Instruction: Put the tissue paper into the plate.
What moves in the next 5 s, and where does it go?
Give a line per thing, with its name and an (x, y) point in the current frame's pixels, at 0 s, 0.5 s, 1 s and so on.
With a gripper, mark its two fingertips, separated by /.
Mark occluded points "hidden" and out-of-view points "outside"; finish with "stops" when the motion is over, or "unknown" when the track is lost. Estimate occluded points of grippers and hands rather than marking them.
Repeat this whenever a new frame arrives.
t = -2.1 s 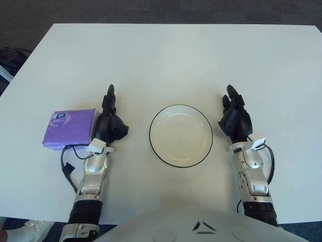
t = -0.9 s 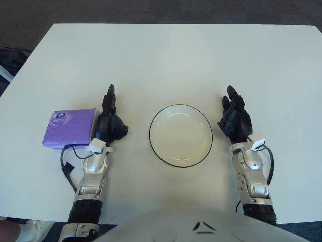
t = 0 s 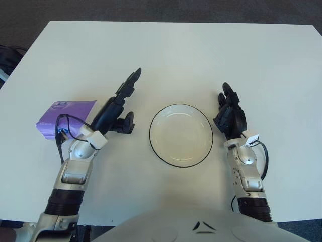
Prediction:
left gripper: (131, 113)/(140, 69) (135, 118)/(144, 74) (124, 122)/(132, 71) (103, 130)/(108, 72) (79, 125)/(73, 65) (69, 116)/(57, 60) (71, 113)/(63, 61) (75, 114)/(74, 63) (80, 120)/(89, 72) (72, 134)/(94, 88) (62, 141)/(93, 97)
right gripper: (227, 106)/(225, 83) (226, 104)/(223, 81) (224, 103)/(221, 80) (223, 102)/(219, 79) (221, 101)/(217, 78) stops

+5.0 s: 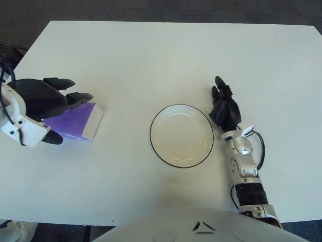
purple tissue pack: (71, 120) (71, 120) (71, 120) (71, 120) (71, 120) (71, 120) (70, 118) (70, 116) (70, 114) (71, 113) (71, 111)
left gripper: (62, 141)/(93, 97) (59, 141)/(89, 99) (62, 141)/(90, 101) (72, 138)/(94, 100) (77, 135)/(96, 100) (79, 134)/(96, 100) (80, 130)/(94, 99) (80, 126)/(92, 95) (82, 124)/(92, 93) (82, 123)/(92, 92) (83, 118)/(90, 92)

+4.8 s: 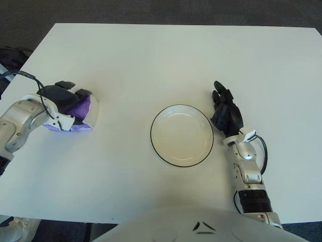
purple tissue pack: (71, 112) (72, 108) (75, 105) (98, 91) (120, 76) (145, 73) (161, 81) (169, 92) (174, 108) (176, 122) (177, 120)
left gripper: (82, 122)/(91, 93) (85, 114)/(88, 90) (83, 112)/(91, 88) (102, 100)/(112, 75) (122, 88)/(133, 61) (143, 88)/(159, 60) (156, 95)/(178, 69) (164, 103)/(189, 80) (168, 117)/(196, 97) (171, 132)/(198, 114) (172, 132)/(200, 114)
right gripper: (223, 104)/(216, 82) (224, 104)/(217, 82) (224, 104)/(217, 82) (225, 102)/(217, 80) (225, 100)/(216, 78) (226, 99)/(216, 77) stops

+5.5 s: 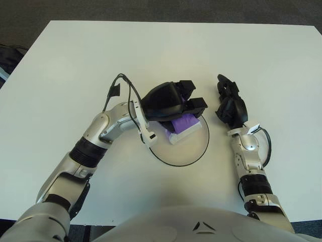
left gripper: (174, 132)/(201, 114) (173, 135)/(206, 110) (172, 139)/(211, 106) (171, 140)/(211, 105) (170, 140)/(209, 104) (169, 139)/(207, 102) (168, 136)/(205, 97) (164, 131)/(196, 87) (159, 124)/(184, 73) (147, 95)/(164, 51) (111, 82)/(109, 43)

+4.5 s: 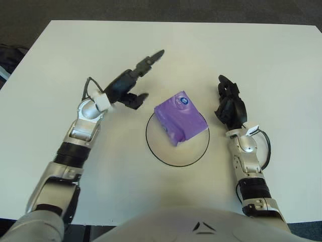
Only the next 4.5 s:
left gripper: (147, 95)/(164, 51) (111, 82)/(109, 43) (113, 88)/(107, 51) (106, 91)/(100, 60) (105, 91)/(100, 61) (112, 96)/(107, 67) (118, 100)/(114, 73) (122, 102)/(118, 75) (121, 106)/(121, 77) (121, 107)/(122, 78)
right gripper: (227, 97)/(219, 76) (225, 98)/(218, 77) (225, 97)/(218, 76) (225, 97)/(218, 76) (225, 98)/(218, 77) (225, 99)/(218, 77) (224, 99)/(217, 77) (224, 99)/(219, 77) (227, 99)/(225, 77) (228, 100)/(226, 77)

